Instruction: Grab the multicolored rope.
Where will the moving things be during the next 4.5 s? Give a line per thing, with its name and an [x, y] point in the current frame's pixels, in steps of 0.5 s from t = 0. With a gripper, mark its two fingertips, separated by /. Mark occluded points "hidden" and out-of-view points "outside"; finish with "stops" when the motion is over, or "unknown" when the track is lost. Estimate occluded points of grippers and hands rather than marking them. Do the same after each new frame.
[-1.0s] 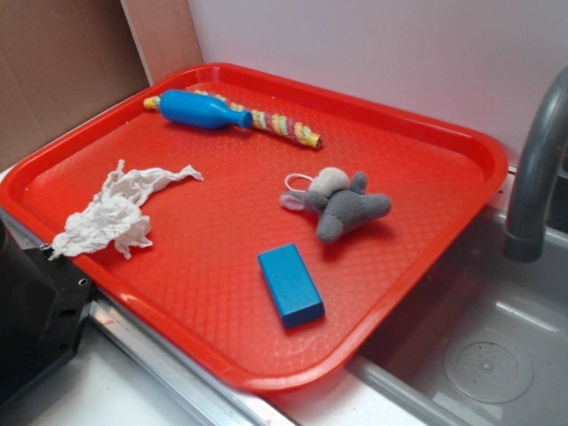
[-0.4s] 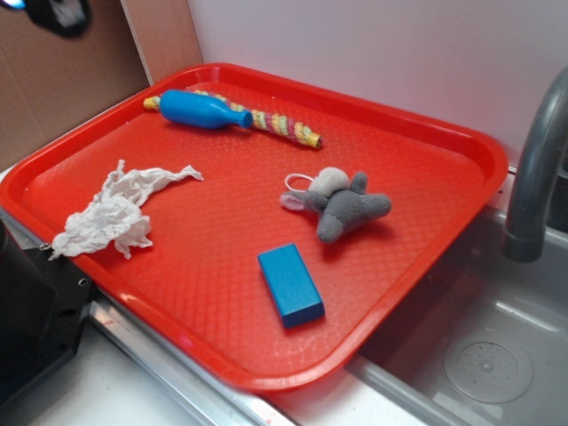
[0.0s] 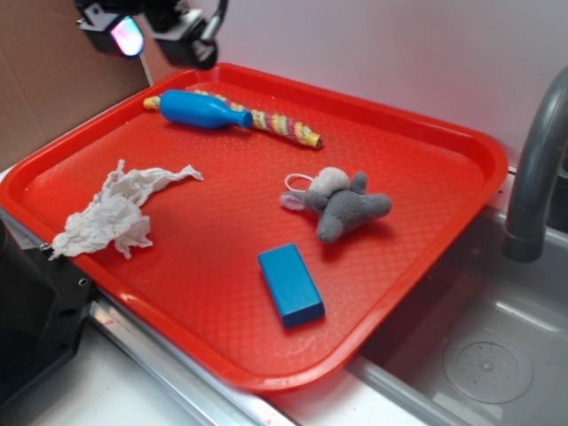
multicolored rope: [238, 114] [238, 114] [238, 114] [238, 114] [238, 114] [238, 114] [238, 114] [235, 118] [222, 127] [177, 106]
blue plastic bottle: [201, 110] [201, 110] [201, 110] [201, 110] [201, 110] [201, 110] [201, 110] [201, 111] [197, 114] [149, 126]
black robot gripper: [130, 55]/[172, 64] [196, 103]/[254, 92] [192, 140]/[249, 119] [182, 154]/[238, 129] [183, 156]/[239, 131] [215, 138]/[268, 115] [245, 141]/[295, 120] [255, 147]/[297, 130] [241, 159]/[264, 150] [175, 120]/[202, 111]

